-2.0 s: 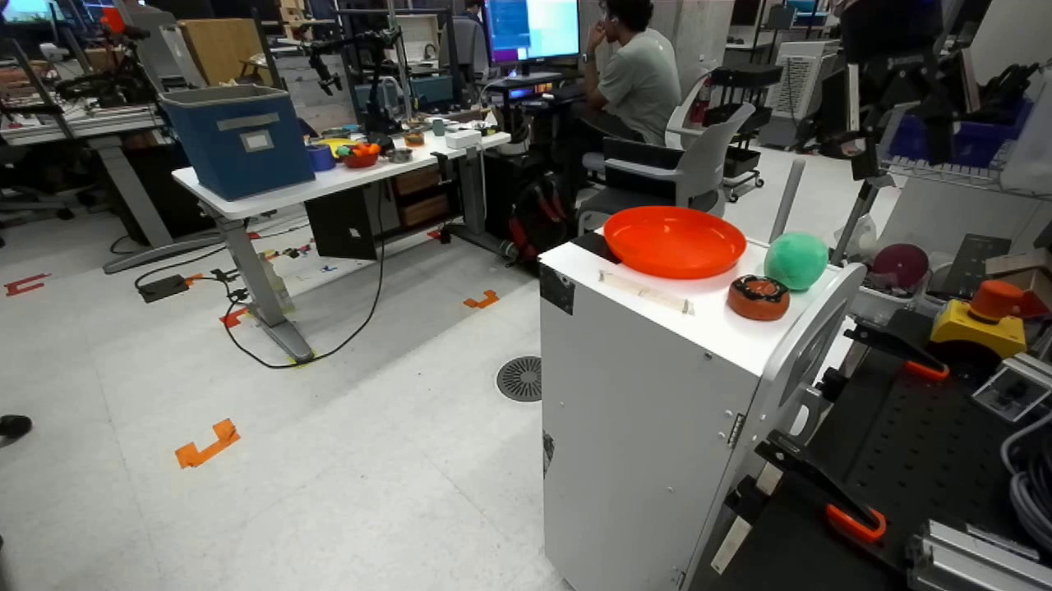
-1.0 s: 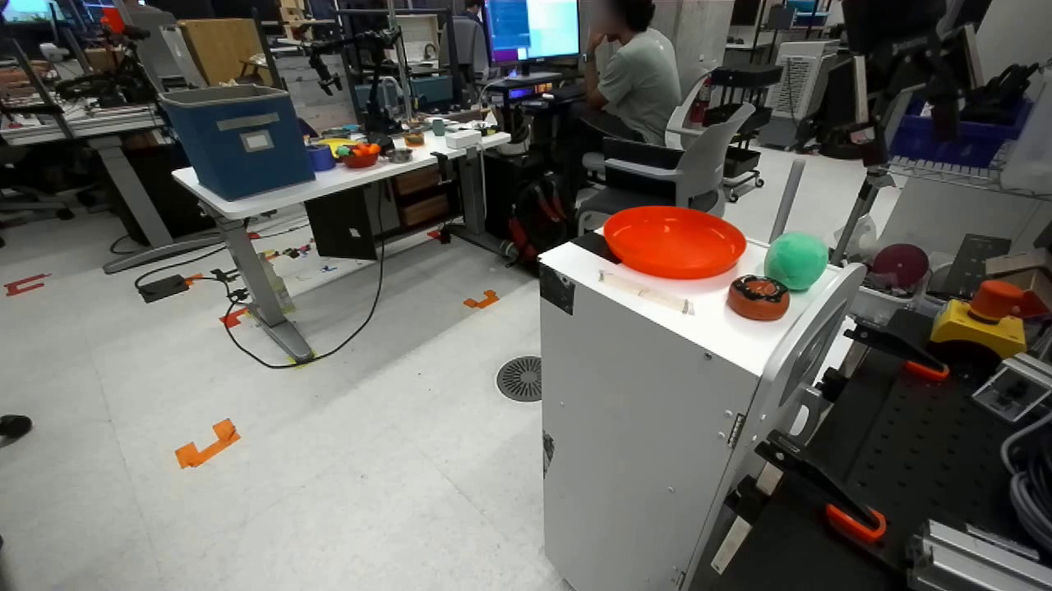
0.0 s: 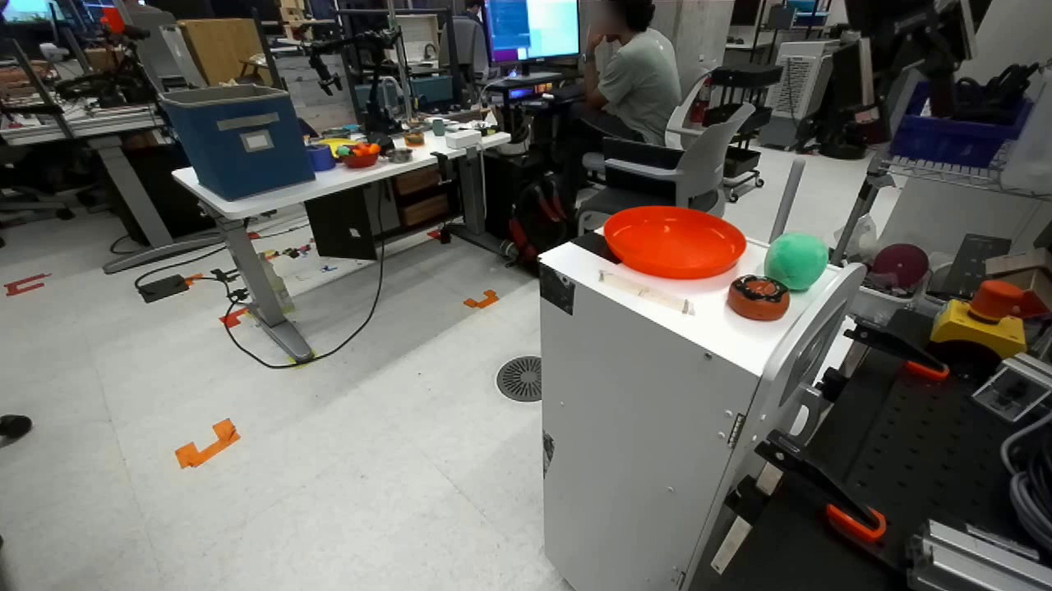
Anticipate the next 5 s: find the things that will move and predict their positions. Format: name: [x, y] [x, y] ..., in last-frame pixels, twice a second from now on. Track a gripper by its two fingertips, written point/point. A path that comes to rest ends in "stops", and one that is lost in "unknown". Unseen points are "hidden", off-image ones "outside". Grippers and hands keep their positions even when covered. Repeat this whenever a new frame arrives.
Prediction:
gripper: [943, 115]/[884, 143] [920, 104]/[866, 134] [933, 101]/[883, 132] [992, 79]/[945, 120] [986, 86]/[939, 123] [973, 110]/[924, 137] [972, 117]/[927, 141] [971, 122]/[928, 145] [985, 118]/[943, 142] [957, 117]/[913, 140] [878, 107]/[833, 132]

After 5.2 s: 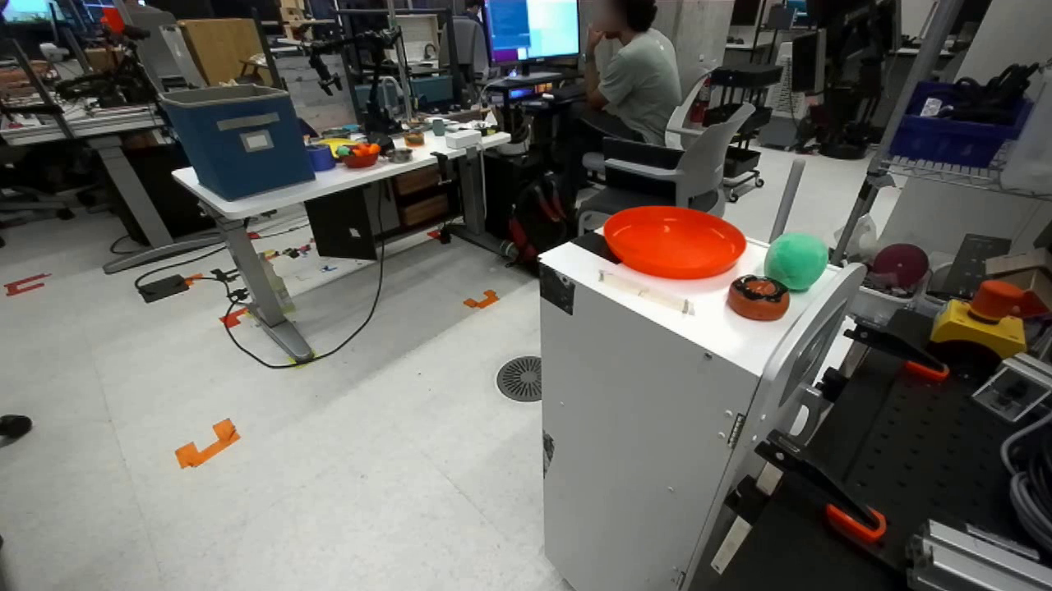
gripper: [869, 99]/[824, 124] [836, 74]/[793, 99] [817, 59]/[782, 88] [853, 66]/[821, 99] [835, 109]/[791, 119] [845, 118]/[799, 124] [857, 122]/[810, 128] [862, 124]/[813, 129] [859, 135]/[811, 142] [847, 154]/[800, 163] [843, 158]/[796, 167]

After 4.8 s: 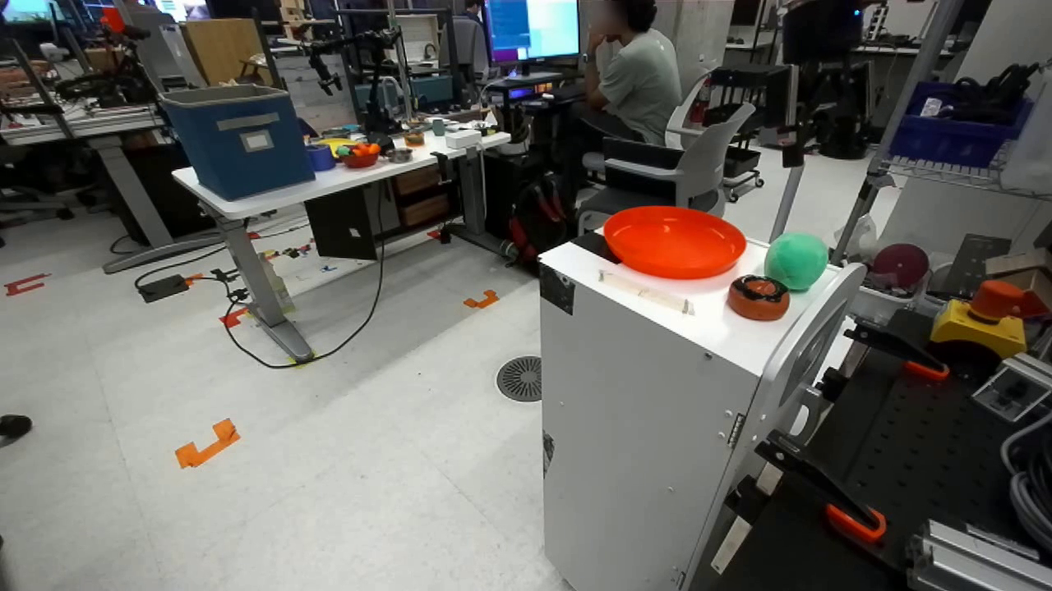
gripper: [842, 159]/[796, 168] [848, 156]/[801, 165] [855, 155]/[807, 163] [849, 157]/[801, 165] [827, 161]/[782, 171] [802, 168]/[760, 180] [789, 174]/[749, 188] [789, 180]/[749, 194] [789, 185]/[749, 199] [790, 198]/[750, 214] [790, 204]/[751, 220]

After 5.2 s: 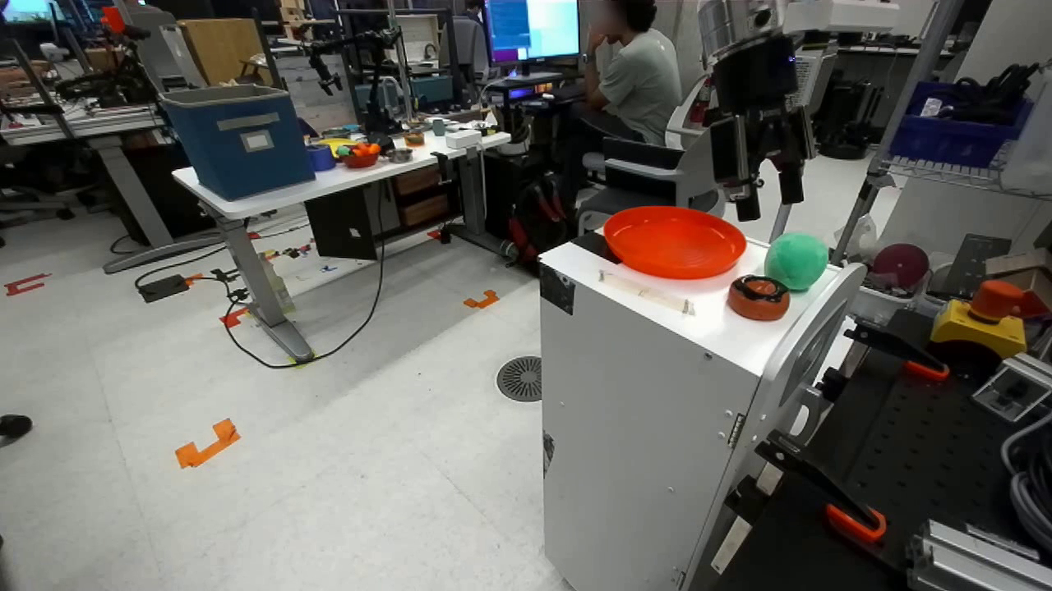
gripper: [790, 204]/[751, 220] [789, 205]/[749, 222] [787, 207]/[746, 225] [793, 212]/[749, 230] [801, 223]/[756, 243] [807, 227]/[761, 248] [836, 231]/[786, 251] [855, 231]/[801, 250] [861, 230]/[807, 250] [864, 228]/[809, 247] [870, 225]/[814, 243]

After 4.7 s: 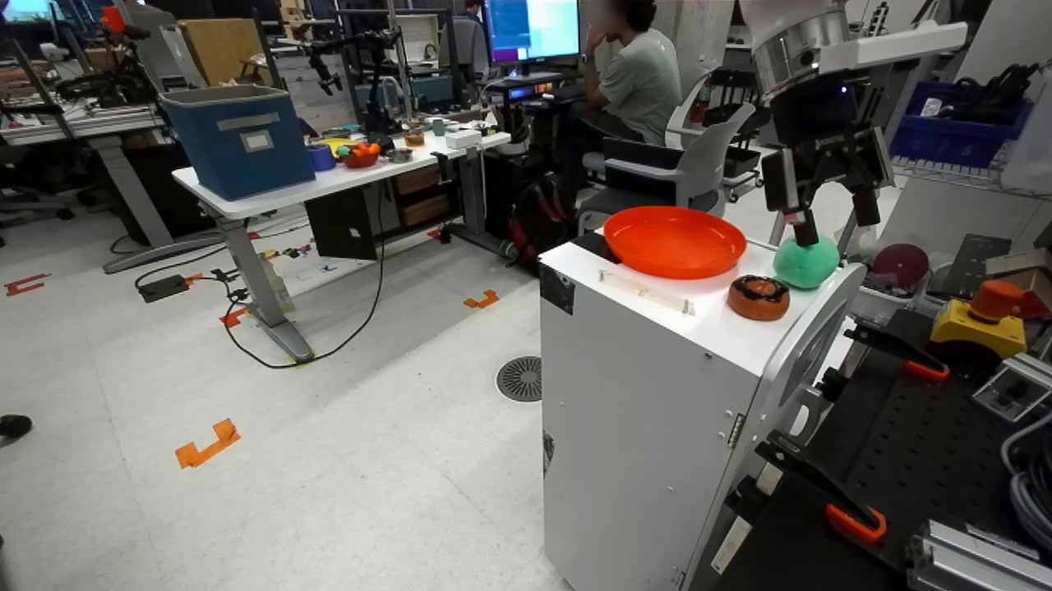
gripper: [866, 226]/[811, 245] [877, 222]/[820, 239] [888, 218]/[828, 234] [898, 217]/[836, 233] [902, 216]/[839, 232] [883, 219]/[824, 237] [869, 219]/[811, 238] [864, 218]/[806, 238] [856, 216]/[800, 235] [844, 213]/[788, 233] [835, 208]/[780, 228]

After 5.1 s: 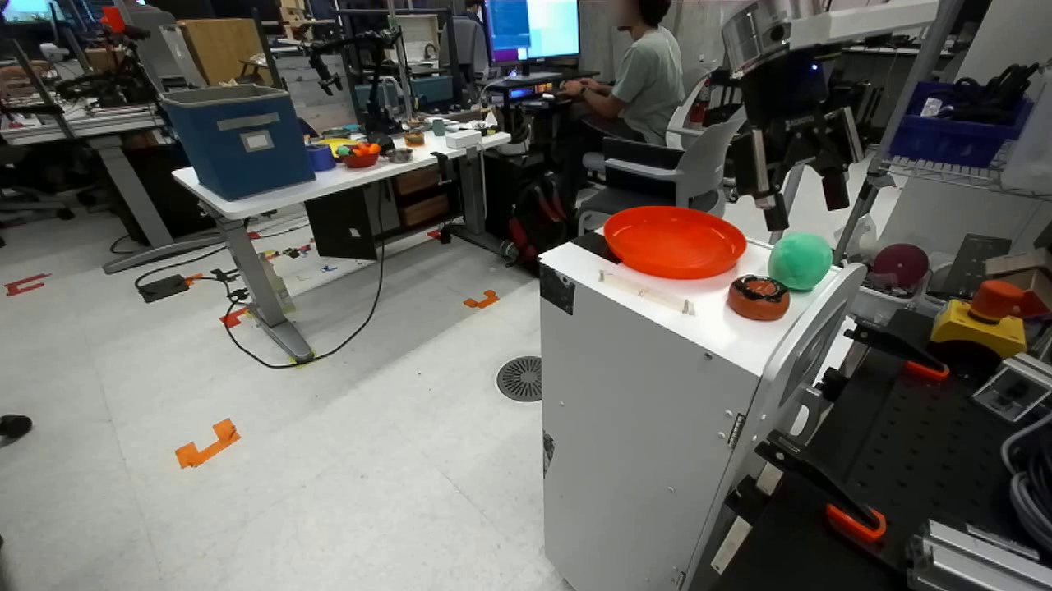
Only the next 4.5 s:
gripper: [836, 210]/[781, 230] [838, 219]/[783, 239] [839, 220]/[784, 240] [827, 226]/[790, 240] [809, 232]/[805, 233] [809, 230]/[803, 233] [823, 221]/[786, 234] [826, 208]/[771, 227] [827, 209]/[772, 228] [830, 216]/[775, 235]

